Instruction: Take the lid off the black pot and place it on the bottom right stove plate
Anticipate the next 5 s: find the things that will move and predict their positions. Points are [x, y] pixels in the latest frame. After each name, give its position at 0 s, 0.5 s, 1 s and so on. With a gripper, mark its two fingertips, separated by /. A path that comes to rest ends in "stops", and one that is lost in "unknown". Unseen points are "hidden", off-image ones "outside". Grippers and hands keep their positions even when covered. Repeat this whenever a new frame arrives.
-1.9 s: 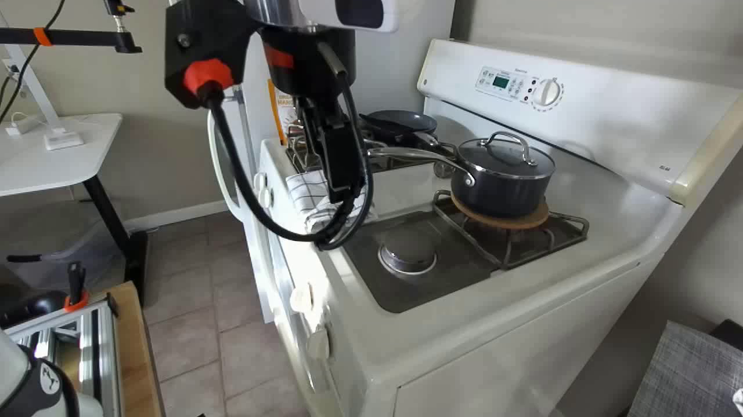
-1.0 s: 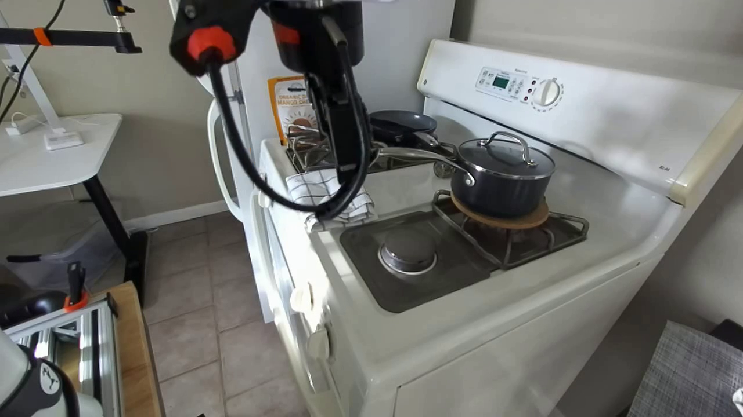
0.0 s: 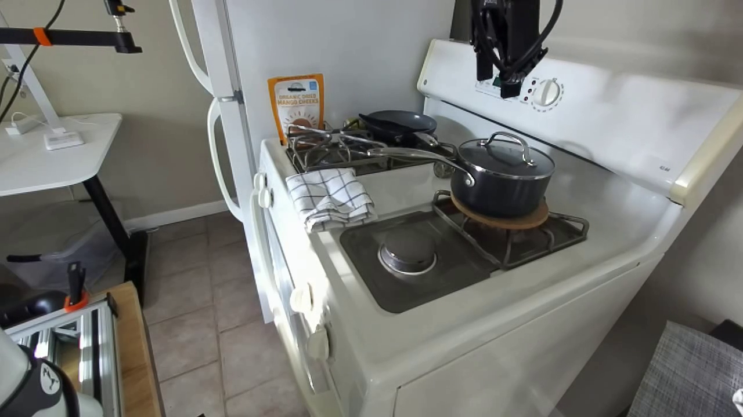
glass pot lid: [506, 156] [506, 156] [506, 156] [506, 156] [506, 156] [506, 156] [506, 156] [506, 156] [506, 155] [507, 148] [495, 120]
gripper: [513, 98]/[488, 82] [512, 98]/[492, 84] [463, 71]/[472, 63] [471, 81]/[494, 75] [465, 89]/[492, 83] [464, 114]/[495, 102] [472, 134]/[505, 128] [483, 142]/[510, 137] [497, 144]/[504, 142] [499, 134]/[504, 133] [485, 106]/[490, 105]

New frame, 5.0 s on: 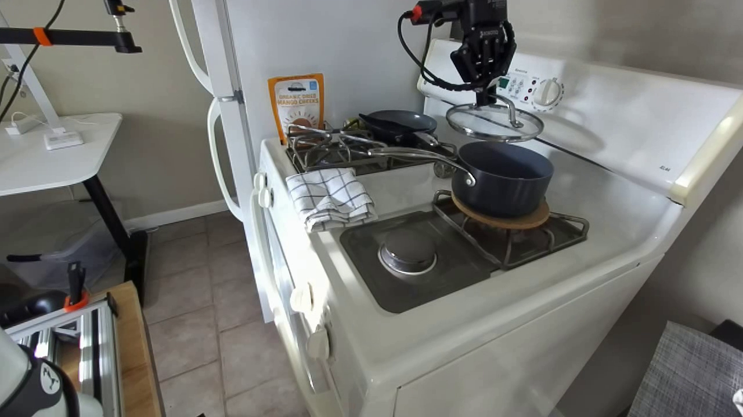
glass pot lid: [495, 120] [453, 106] [396, 103] [349, 113] [328, 143] [324, 160] [319, 178] [327, 194] [338, 209] [347, 221] [364, 222]
gripper: [485, 106]/[490, 105] [446, 92]/[451, 91] [393, 82]/[398, 81] [337, 96]/[341, 96] [319, 131]/[323, 130] [312, 153]/[317, 150] [310, 164]/[314, 161] [314, 173]/[318, 170] [324, 187]/[326, 183] [331, 205]/[333, 200] [348, 214]/[351, 209]

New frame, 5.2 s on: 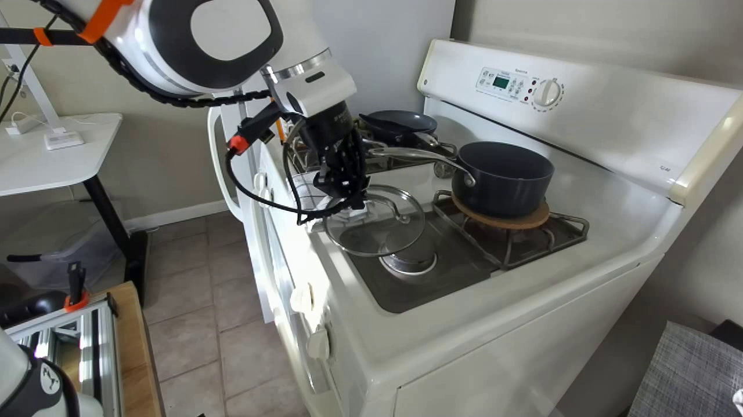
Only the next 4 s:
glass pot lid: [374, 219] [376, 229] [385, 232] [394, 236] [403, 238] stops
black pot with steel handle: [500, 178] [500, 178] [504, 178] [509, 177] [515, 176] [521, 176] stops
round cork trivet: [500, 207] [500, 207] [504, 206] [509, 205] [515, 204] [520, 204] stops
gripper: [358, 207]/[360, 202] [360, 216]/[362, 211] [368, 222]/[370, 217] [378, 225]/[380, 220] [389, 224]/[391, 219] [392, 226]/[395, 222] [390, 228]/[398, 214] [374, 224]/[391, 197] [346, 195]/[354, 169]

